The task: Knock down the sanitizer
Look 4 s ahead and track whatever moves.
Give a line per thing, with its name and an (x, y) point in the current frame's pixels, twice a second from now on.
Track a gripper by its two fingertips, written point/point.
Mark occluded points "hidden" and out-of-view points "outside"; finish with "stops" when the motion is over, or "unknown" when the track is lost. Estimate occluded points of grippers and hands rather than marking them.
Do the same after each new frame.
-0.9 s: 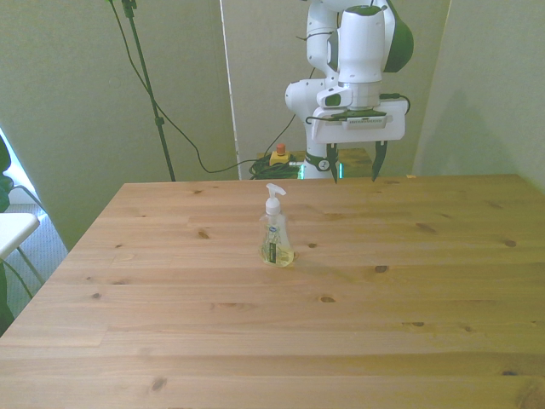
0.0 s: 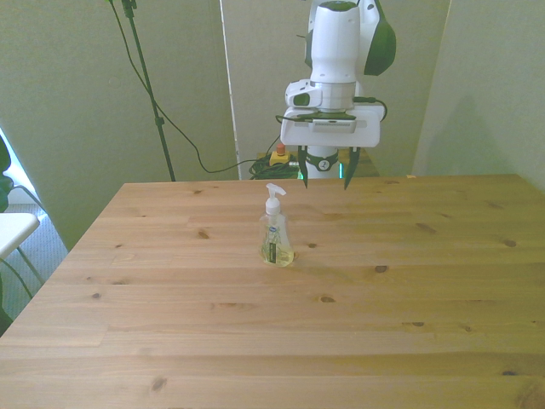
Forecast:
clear sanitizer pump bottle: (276, 232) (276, 232) (276, 232) (275, 235) (271, 264) (265, 310) stops
robot gripper: (307, 188)/(345, 189) (281, 187)/(303, 189) (268, 209)/(271, 210) (271, 226)/(273, 226) (268, 244)/(271, 244) (263, 262)/(267, 262) (264, 262)/(274, 264) (265, 262)/(281, 265) (266, 262)/(285, 266)

